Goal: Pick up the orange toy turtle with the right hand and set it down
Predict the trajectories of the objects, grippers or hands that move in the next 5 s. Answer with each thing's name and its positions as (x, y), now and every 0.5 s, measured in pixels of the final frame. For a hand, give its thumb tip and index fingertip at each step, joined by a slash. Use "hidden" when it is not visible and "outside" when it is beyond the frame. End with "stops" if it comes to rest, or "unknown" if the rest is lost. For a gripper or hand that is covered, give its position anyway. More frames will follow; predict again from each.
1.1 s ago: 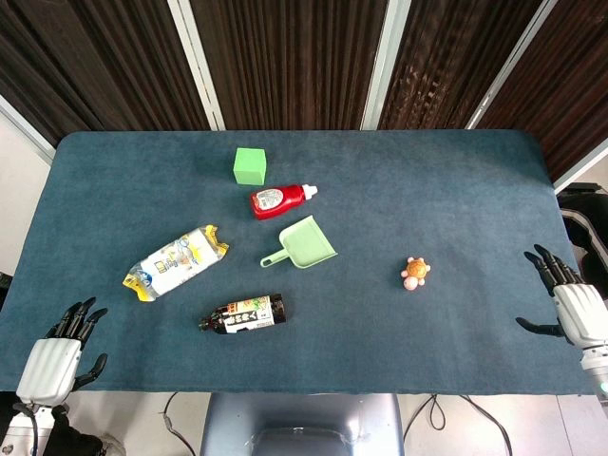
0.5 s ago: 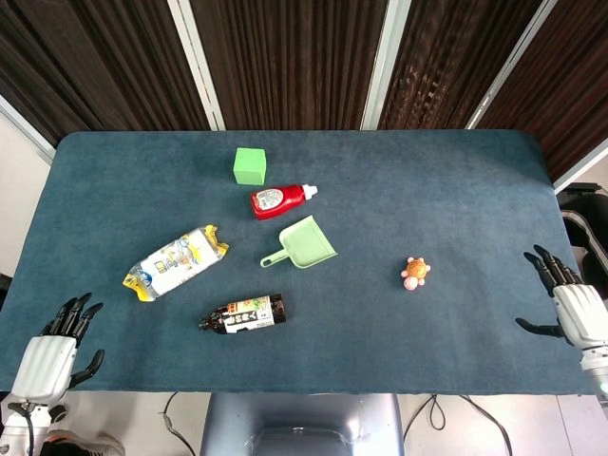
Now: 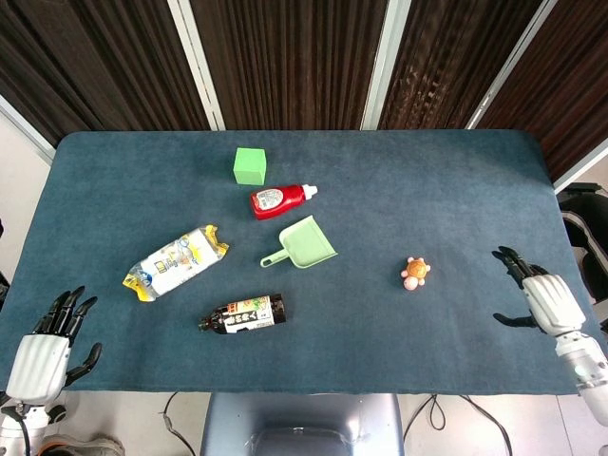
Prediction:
left hand: (99, 344)/(97, 297) (95, 347)/(92, 300) (88, 348)/(82, 302) (87, 349)/(81, 303) (89, 349)/(84, 303) (90, 350)/(86, 304) stops
right hand: (494, 315)/(492, 252) (440, 300)/(428, 260) (421, 294)/(412, 262) (419, 284)/(414, 264) (420, 283)/(416, 265) (423, 288)/(417, 265) (426, 292)/(414, 249) (428, 290)/(418, 246) (420, 287)/(416, 262) (422, 279)/(420, 266) (426, 283)/(421, 261)

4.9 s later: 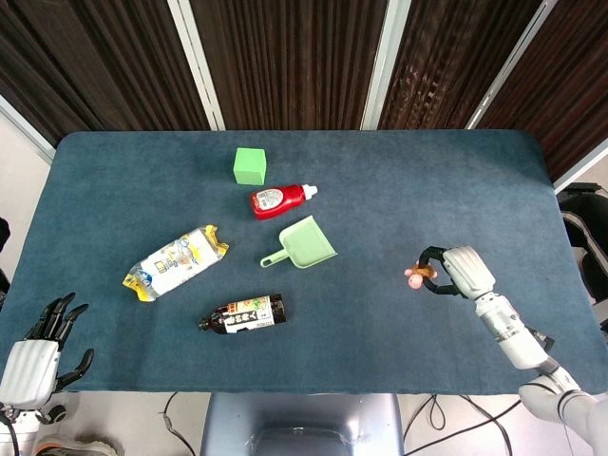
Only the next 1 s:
orange toy turtle: (420, 275) (410, 279) (406, 280)
right hand: (423, 279)/(420, 266) (434, 295)/(425, 249) (475, 299)/(473, 237)

